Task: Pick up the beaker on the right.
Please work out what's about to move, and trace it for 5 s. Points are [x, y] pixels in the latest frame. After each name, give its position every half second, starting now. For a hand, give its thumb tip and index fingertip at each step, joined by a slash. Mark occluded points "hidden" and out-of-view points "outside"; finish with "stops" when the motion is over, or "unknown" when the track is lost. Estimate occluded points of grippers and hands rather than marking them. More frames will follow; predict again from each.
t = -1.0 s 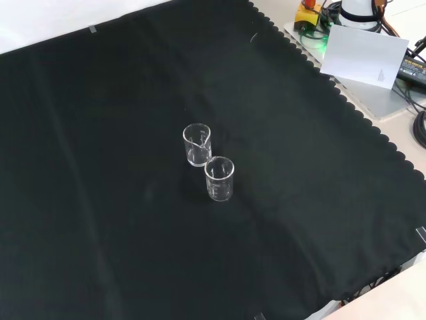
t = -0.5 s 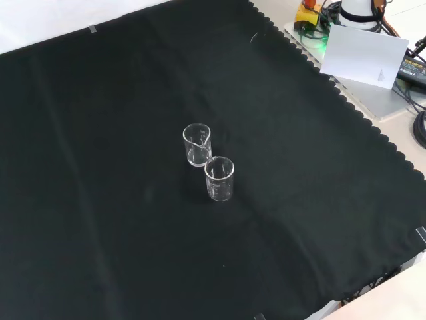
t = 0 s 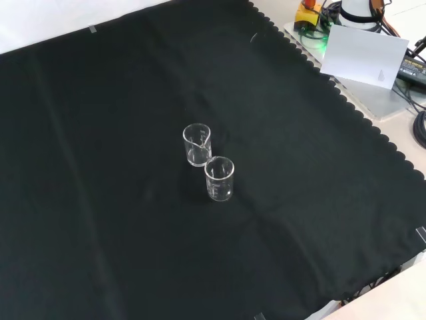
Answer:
white robot hand: outside outside [202, 15]/[157, 3] [199, 34]/[154, 26] [199, 49]/[152, 44] [206, 67]/[158, 67] [212, 89]/[165, 95] [213, 100]/[166, 108] [213, 109]/[165, 117] [213, 115]/[164, 123] [214, 119]/[167, 127]

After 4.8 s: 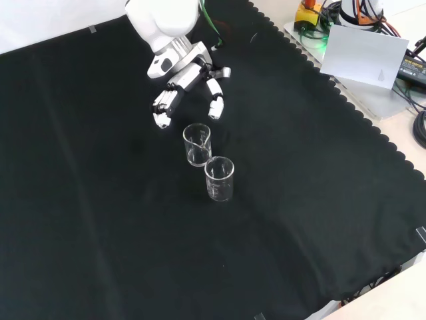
clear glass beaker: [198, 145] [198, 145] [198, 145] [198, 145] [198, 145] [198, 145] [198, 145] [198, 145] [199, 144] [201, 142] [198, 131]
white robot hand: [214, 117]/[165, 124] [215, 123]/[169, 132] [216, 128]/[171, 137] [217, 133]/[173, 142] [216, 136]/[173, 145] [216, 139]/[174, 146] [217, 141]/[174, 148] [216, 144]/[172, 151] [217, 146]/[180, 154] [218, 146]/[188, 153] [216, 136]/[184, 142]

